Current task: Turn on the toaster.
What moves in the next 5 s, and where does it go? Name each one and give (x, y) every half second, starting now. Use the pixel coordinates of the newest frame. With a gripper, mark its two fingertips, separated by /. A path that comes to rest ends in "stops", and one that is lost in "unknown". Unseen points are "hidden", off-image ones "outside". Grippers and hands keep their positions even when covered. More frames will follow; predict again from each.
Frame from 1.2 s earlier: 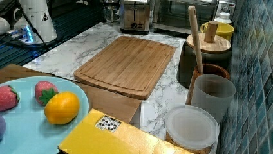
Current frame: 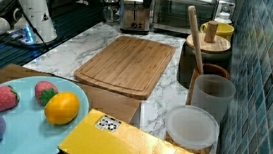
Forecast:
black toaster lever: (134, 9) (134, 9) (134, 9) (134, 9) (134, 10) (134, 11) (134, 12) (134, 15) (134, 18) stops
robot gripper: outside outside outside (138, 3)/(139, 3) (136, 5)/(138, 5) (135, 8)/(137, 8) (133, 11)/(136, 11) (133, 13)/(136, 13) (134, 16)/(136, 16) stops

